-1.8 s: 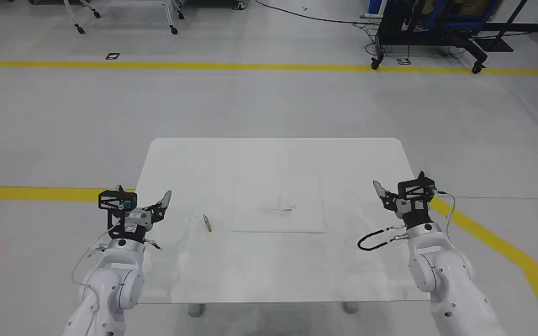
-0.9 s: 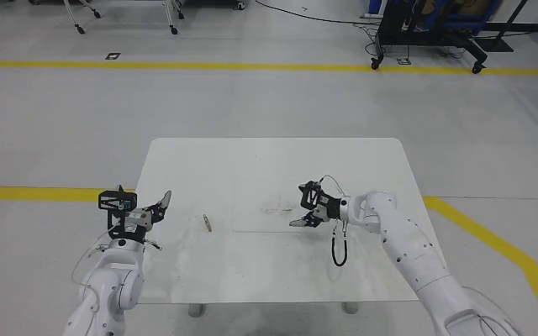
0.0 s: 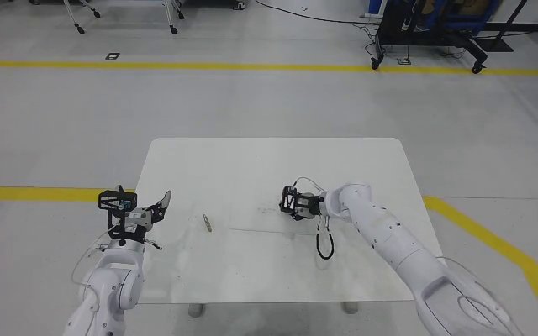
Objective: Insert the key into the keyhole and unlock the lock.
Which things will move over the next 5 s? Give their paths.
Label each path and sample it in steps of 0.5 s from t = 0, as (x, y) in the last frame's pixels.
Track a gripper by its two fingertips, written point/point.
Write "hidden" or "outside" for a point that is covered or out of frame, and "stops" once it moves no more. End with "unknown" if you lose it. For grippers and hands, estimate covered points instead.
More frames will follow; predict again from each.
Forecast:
small silver key: hidden hidden hidden (298, 190) (292, 188) (270, 194) (256, 199) stops
robot's left gripper: (122, 187)/(176, 194) (122, 187)/(176, 194) (122, 187)/(176, 194) (170, 188)/(205, 199) (199, 197)/(222, 212) (235, 193)/(242, 207) (245, 196)/(248, 202) (250, 199)/(253, 204) (253, 201)/(253, 201) (246, 195)/(246, 196) (254, 202)/(256, 204)
robot's right gripper: (280, 209)/(280, 209) (282, 201)/(282, 201) (292, 195)/(292, 195) (296, 185)/(296, 185) (300, 181)/(300, 181) (271, 186)/(271, 186) (258, 190)/(258, 189) stops

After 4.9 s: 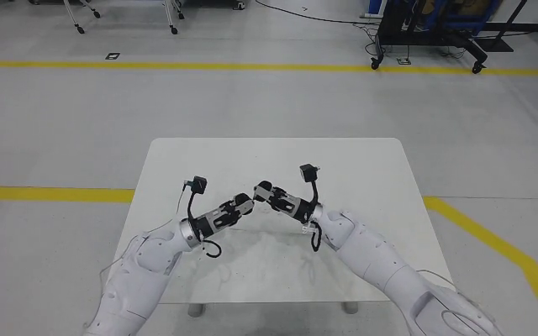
small silver key: (254, 199) (252, 197) (250, 195) (248, 193) (247, 195) (246, 193) (244, 191) (249, 201) (260, 219) (262, 223) (262, 224)
robot's left gripper: (252, 201)/(254, 203) (253, 200)/(253, 200) (247, 194)/(247, 194) (243, 194)/(245, 197) (246, 195)/(246, 195) (244, 194)/(244, 194) (236, 188)/(236, 188) (247, 201)/(247, 201) (259, 221)/(259, 221) stops
robot's right gripper: (255, 188)/(255, 188) (252, 189)/(252, 188) (252, 189)/(252, 189) (249, 192)/(249, 192) (248, 193)/(248, 193) (248, 197)/(248, 192) (254, 204)/(253, 191) (260, 216)/(270, 199) (269, 222)/(272, 214) (264, 222)/(265, 220) (263, 224)/(263, 224)

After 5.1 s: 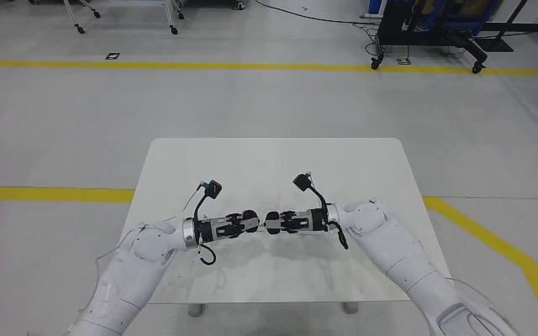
small silver key: (262, 224) (296, 197) (301, 195) stops
robot's left gripper: (260, 220)/(260, 221) (241, 203)/(246, 215) (231, 195)/(243, 215) (175, 224)/(217, 241) (190, 220)/(223, 227) (198, 215)/(216, 219) (206, 218)/(214, 220) (206, 219)/(207, 219) (208, 220)/(210, 220) (206, 219)/(211, 220) (211, 215)/(211, 215)
robot's right gripper: (264, 224)/(264, 224) (301, 198)/(301, 198) (306, 195)/(306, 195) stops

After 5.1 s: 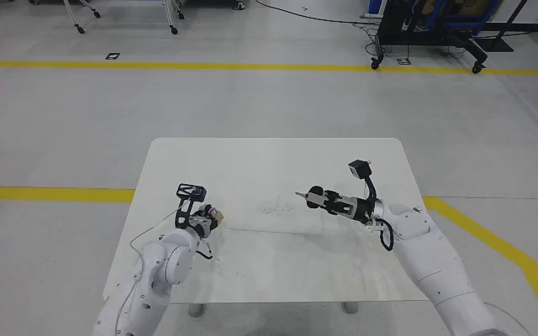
small silver key: (301, 195) (300, 194) (289, 177) (287, 169) (282, 164) (275, 163) (273, 160) (280, 157) (281, 172) (285, 177) (283, 181)
brass padlock: (216, 216) (226, 218) (252, 181) (255, 179) (257, 177) (260, 178) (262, 178) (262, 177) (263, 179) stops
robot's left gripper: (215, 211)/(215, 211) (226, 212)/(226, 212) (254, 177)/(254, 176) (256, 177)/(256, 176) (266, 175)/(266, 175) (266, 173)/(266, 173) (269, 173)/(269, 172) stops
robot's right gripper: (306, 195)/(306, 195) (305, 195)/(305, 195) (293, 178)/(293, 178) (291, 174)/(291, 174) (282, 168)/(282, 168) (286, 156)/(286, 156) (275, 163)/(275, 163) (285, 158)/(285, 158) (281, 173)/(281, 173) (290, 177)/(290, 178) (286, 184)/(286, 184)

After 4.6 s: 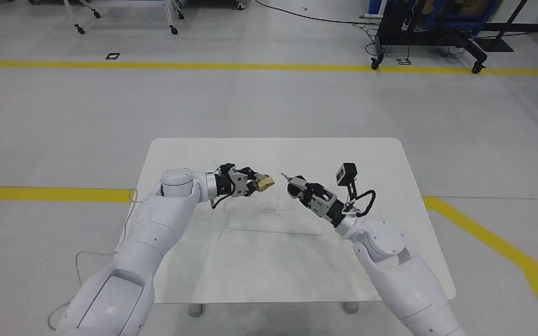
small silver key: (287, 177) (282, 182) (277, 187) (273, 190) (272, 189) (272, 187) (271, 184) (271, 180) (271, 183) stops
robot's right gripper: (290, 177)/(290, 178) (284, 188)/(284, 188) (277, 190)/(277, 190) (276, 190)/(276, 190) (274, 188)/(274, 189) (273, 186)/(274, 186) (265, 178)/(277, 199) (284, 178)/(270, 210) (272, 182)/(264, 194) (276, 178)/(269, 190) (274, 185)/(274, 185)

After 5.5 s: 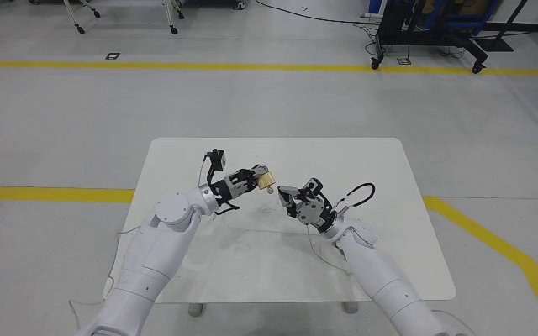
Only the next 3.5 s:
small silver key: (270, 188) (269, 189) (270, 189) (274, 189) (276, 193) (277, 201) (279, 208) (277, 208)
brass padlock: (264, 177) (263, 178) (265, 179) (267, 180) (270, 184) (272, 192) (274, 200) (272, 199)
robot's left gripper: (268, 168)/(268, 168) (267, 169)/(267, 169) (269, 171)/(269, 171) (269, 171)/(269, 171) (268, 171)/(268, 171) (279, 187)/(280, 187) (270, 194)/(275, 192) (257, 191)/(286, 178)
robot's right gripper: (278, 186)/(278, 186) (283, 183)/(271, 198) (274, 183)/(266, 192) (273, 186)/(273, 187) (302, 176)/(275, 201) (354, 177)/(324, 195) stops

